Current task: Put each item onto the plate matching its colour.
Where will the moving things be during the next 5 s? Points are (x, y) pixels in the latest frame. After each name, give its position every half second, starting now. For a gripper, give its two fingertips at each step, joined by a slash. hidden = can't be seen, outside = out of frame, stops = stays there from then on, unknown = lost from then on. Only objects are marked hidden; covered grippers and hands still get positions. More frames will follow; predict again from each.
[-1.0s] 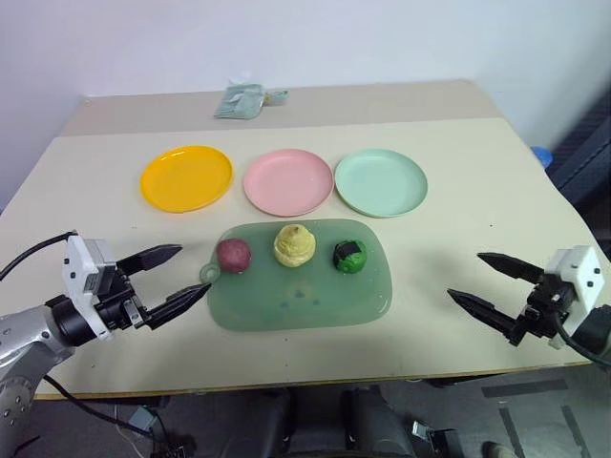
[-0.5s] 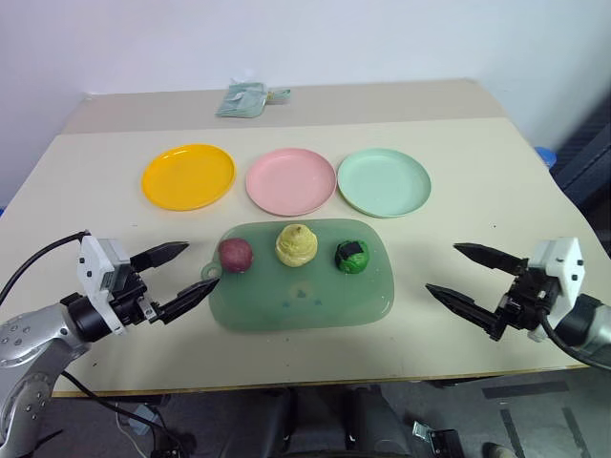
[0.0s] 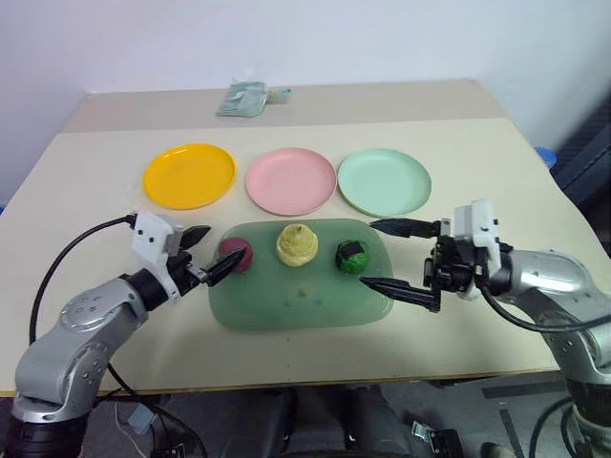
purple sweet potato: (235, 255) (235, 255) (237, 250) (278, 144) (299, 178) stops
pale yellow squash: (297, 244) (297, 244) (297, 244) (297, 244) (297, 244) (297, 244) (297, 243) (298, 239) (293, 232) (271, 204) (224, 168)
left gripper: (211, 227)/(246, 248) (219, 226)/(255, 242) (224, 234)/(255, 243) (266, 135)/(294, 135) (284, 162)/(317, 162) (285, 171)/(311, 196) (287, 200)/(308, 234) (289, 214)/(312, 247) (284, 207)/(311, 234) (258, 186)/(288, 199) (218, 158)/(252, 167)
right gripper: (368, 224)/(358, 279) (349, 207)/(337, 258) (355, 212)/(342, 261) (372, 171)/(346, 212) (382, 165)/(350, 202) (401, 215)/(370, 252) (402, 222)/(372, 259) (400, 223)/(369, 258) (402, 220)/(372, 257) (403, 220)/(372, 257) (394, 220)/(364, 255)

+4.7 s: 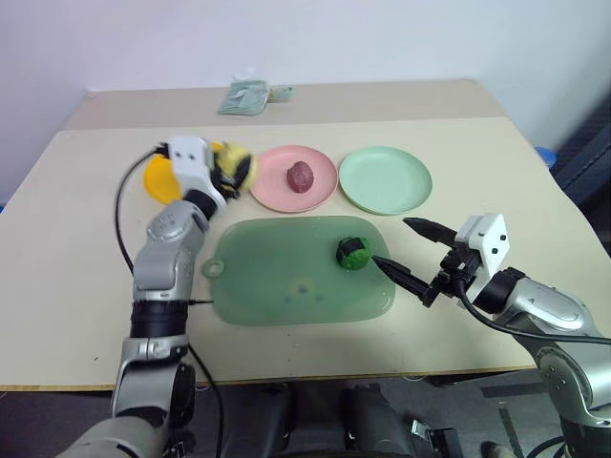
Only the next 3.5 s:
pale yellow squash: (234, 167) (217, 169) (200, 171) (193, 172) stops
green vegetable with black patch: (352, 256) (352, 256) (352, 256) (351, 255) (348, 253) (357, 221) (369, 193) (379, 181)
left gripper: (217, 153)/(251, 156) (218, 162)/(253, 174) (220, 171)/(254, 192) (241, 220)/(261, 262) (247, 263)/(253, 317) (242, 245)/(262, 287) (237, 232)/(268, 262) (208, 227)/(245, 253)
right gripper: (402, 219)/(371, 256) (388, 220)/(359, 254) (375, 221)/(346, 253) (360, 229)/(335, 256) (352, 238)/(333, 256) (367, 202)/(342, 221) (384, 167)/(355, 188) (403, 176)/(373, 199)

